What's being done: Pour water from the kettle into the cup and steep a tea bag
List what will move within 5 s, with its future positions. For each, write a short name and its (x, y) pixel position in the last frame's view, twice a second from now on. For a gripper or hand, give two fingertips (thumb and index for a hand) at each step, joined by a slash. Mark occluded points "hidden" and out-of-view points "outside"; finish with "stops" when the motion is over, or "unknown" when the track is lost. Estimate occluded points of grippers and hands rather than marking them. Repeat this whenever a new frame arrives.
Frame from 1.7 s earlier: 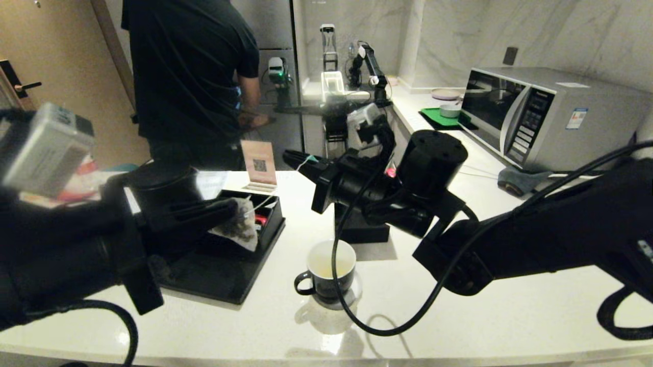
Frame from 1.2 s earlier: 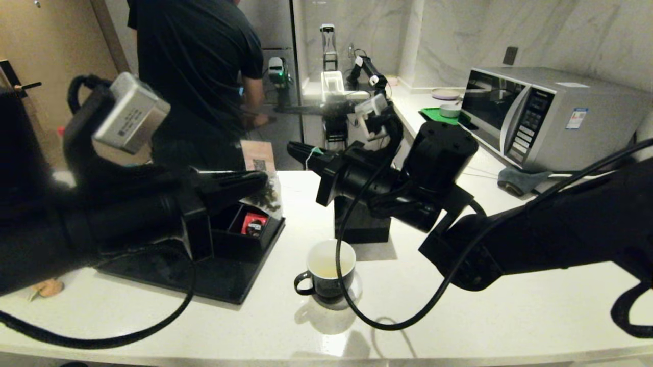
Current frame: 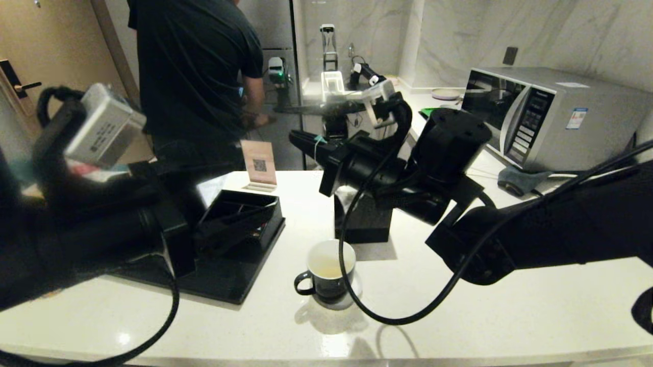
tea bag: (349, 200) (345, 207) (341, 214) (361, 203) (340, 225) (315, 251) (300, 267) (286, 284) (320, 273) (341, 273) (343, 273)
hand on the right: (263, 116)/(269, 120) (263, 116)/(269, 120) (263, 116)/(269, 120) (264, 116)/(270, 120) (263, 109)/(263, 114) (262, 101)/(260, 106) (263, 95)/(263, 100) (263, 90)/(265, 94) (259, 81)/(261, 85) (253, 73)/(257, 77) outside
robot's left gripper: (242, 174)/(285, 210) (220, 195)/(246, 218) (179, 249)/(180, 250) (120, 344)/(121, 346) outside outside outside outside outside outside outside
robot's right gripper: (303, 122)/(304, 121) (306, 117)/(307, 116) (309, 109)/(311, 108) (317, 115)/(318, 114) (320, 113)/(321, 113) (319, 116)/(320, 115) (316, 123)/(317, 123) (311, 161)/(312, 160) (310, 174)/(311, 173) (311, 181)/(312, 180) (309, 180)/(310, 179)

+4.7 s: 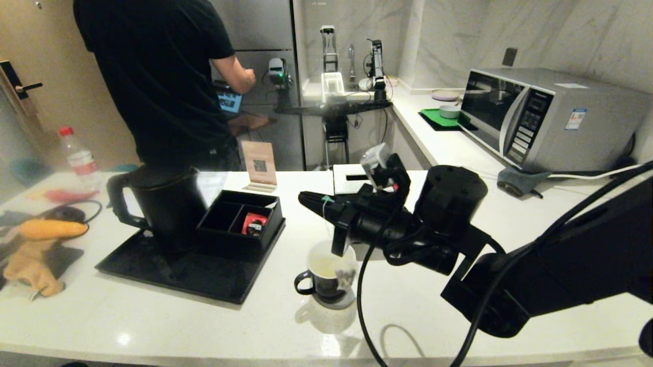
tea bag: (345, 275) (343, 272) (341, 268) (338, 264) (332, 256) (326, 248) (327, 243) (332, 267) (332, 279) stops
robot's right gripper: (309, 183)/(310, 182) (312, 178)/(313, 177) (317, 167)/(318, 166) (318, 166)/(319, 165) (317, 170)/(318, 169) (314, 159)/(315, 158) (314, 165)/(314, 164) (317, 200)/(318, 200) (316, 218)/(317, 217) (316, 215)/(316, 214) (316, 210)/(317, 209)

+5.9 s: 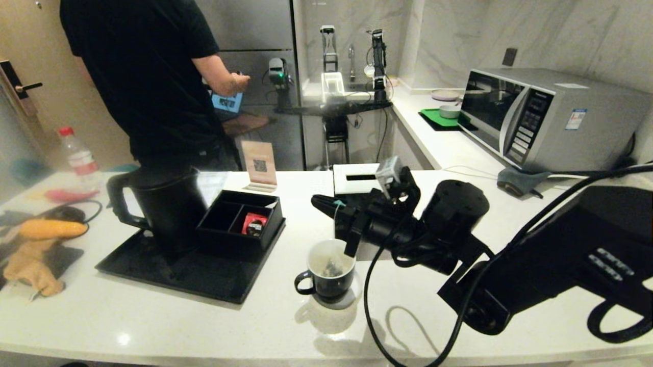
tea bag: (333, 266) (334, 264) (335, 267) (334, 280) (334, 277) (334, 267) (334, 270) (334, 279) (334, 280) (334, 269) (339, 257)
hand on the right: (243, 74)/(250, 77) (245, 80)/(252, 83) (249, 84)/(254, 89) (248, 83)/(251, 91) (247, 84)/(250, 93) (246, 82)/(248, 90) (241, 76)/(244, 83) (234, 68)/(237, 74) (235, 71)/(238, 77) outside outside
robot's right gripper: (322, 187)/(323, 187) (321, 172)/(322, 171) (320, 188)/(321, 187) (320, 217)/(321, 216) (320, 209)/(320, 208) (321, 174)/(322, 173) (322, 180)/(322, 179) (320, 217)/(321, 216) (320, 223)/(321, 222) (321, 196)/(322, 195) (327, 153)/(327, 152)

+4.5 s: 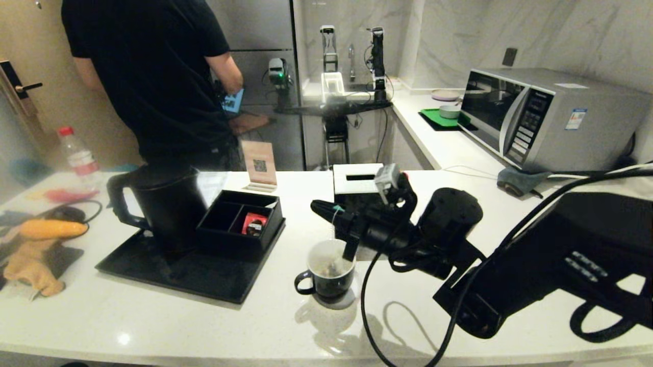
tea bag: (334, 268) (340, 256) (354, 247) (350, 252) (358, 241) (356, 190) (378, 159) (379, 161) (384, 165) (381, 169) (361, 170)
robot's right gripper: (321, 193)/(322, 192) (327, 151)/(328, 151) (343, 154)/(344, 153) (352, 165)/(353, 164) (353, 147)/(354, 147) (358, 90)/(358, 89) (372, 66)/(373, 66) (383, 84)/(384, 83) (381, 94)/(382, 93) (368, 94)/(368, 93) (359, 94)/(360, 93)

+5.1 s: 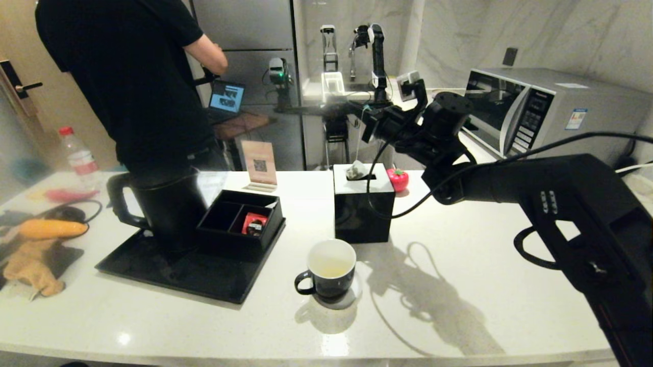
hand on the right: outside outside outside outside outside (219, 77)/(222, 84) (210, 104)/(208, 111) (212, 105)/(210, 112) (214, 109)/(211, 116) (215, 115)/(212, 122) (217, 121)/(212, 129)
robot's right gripper: (358, 95)/(359, 95) (359, 107)/(359, 107) (358, 115)/(359, 115) (355, 127)/(355, 127) (356, 129)/(356, 129) (357, 134)/(358, 133) (352, 135)/(368, 126) (356, 143)/(379, 126) (375, 143)/(400, 122) (391, 143)/(418, 119) (384, 150)/(410, 123)

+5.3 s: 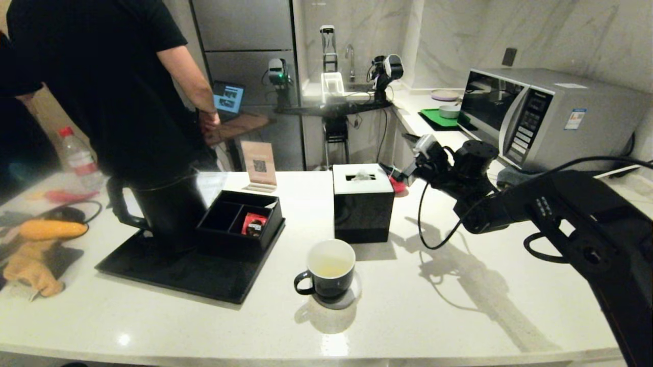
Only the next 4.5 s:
hand on the right: (217, 124)/(212, 133) (223, 138)/(219, 149) (228, 143)/(223, 155) (228, 144)/(223, 157) (226, 144)/(222, 157) (227, 145)/(223, 157) (228, 149)/(223, 162) (229, 158)/(223, 169) (222, 150)/(216, 161) (218, 148)/(212, 158)
robot's right gripper: (383, 159)/(409, 131) (391, 162)/(416, 135) (403, 155)/(431, 129) (398, 158)/(424, 131) (393, 178)/(417, 149) (393, 187)/(417, 158) (403, 188)/(427, 161) (414, 188)/(439, 161) (420, 181)/(447, 154) (427, 173)/(455, 145)

